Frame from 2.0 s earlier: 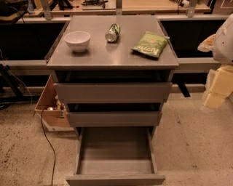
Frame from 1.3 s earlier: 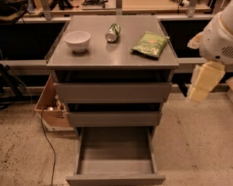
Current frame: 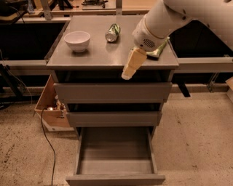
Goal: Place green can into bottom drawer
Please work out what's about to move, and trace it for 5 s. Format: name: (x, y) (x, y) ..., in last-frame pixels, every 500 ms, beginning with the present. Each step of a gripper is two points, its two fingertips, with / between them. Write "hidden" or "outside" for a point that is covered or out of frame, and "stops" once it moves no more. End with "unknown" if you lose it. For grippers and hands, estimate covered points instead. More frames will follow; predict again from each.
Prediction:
gripper: (126, 77)/(127, 68) (120, 66)/(122, 57) (113, 51)/(117, 42) (105, 39)/(113, 31) (101, 39)/(112, 29) (96, 39)/(112, 28) (94, 36)/(113, 27) (93, 36)/(111, 28) (96, 38)/(111, 29) (99, 36)/(112, 29) (103, 33)/(113, 28)

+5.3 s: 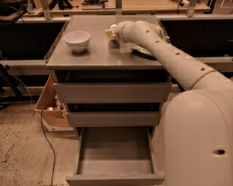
green can: (114, 32) (120, 29) (127, 28) (137, 38) (140, 41) (136, 48) (137, 63) (139, 76) (141, 88) (141, 103) (142, 123)
gripper: (106, 32)/(114, 28) (113, 30)/(120, 24) (121, 28)/(129, 21) (134, 38)/(141, 31) (137, 41)/(144, 35) (135, 48)/(143, 41) (138, 63)/(147, 56) (141, 76)/(148, 68) (143, 88)/(150, 81) (144, 103)/(150, 95) (145, 122)/(151, 115)

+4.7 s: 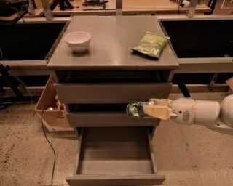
green can: (141, 109) (143, 126) (144, 133) (139, 137) (131, 140) (124, 143) (121, 147) (121, 149) (121, 150) stops
gripper: (144, 109)/(150, 102) (146, 125)/(151, 118) (147, 133)/(153, 126) (142, 136)/(147, 130) (134, 139)/(139, 133) (127, 142)/(132, 137) (123, 146)/(128, 141) (122, 149)/(127, 143) (121, 150)/(127, 145) (121, 151)/(126, 146) (120, 152)/(126, 147)

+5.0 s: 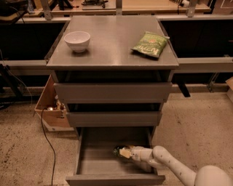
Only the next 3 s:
green can: (122, 151) (122, 152) (122, 152) (125, 156) (127, 159) stops
gripper: (120, 152)/(126, 147) (120, 152)/(126, 147) (121, 153)/(127, 148) (118, 156)/(131, 147) (118, 160)/(133, 147) (126, 158)/(139, 144) (137, 157)/(150, 139)

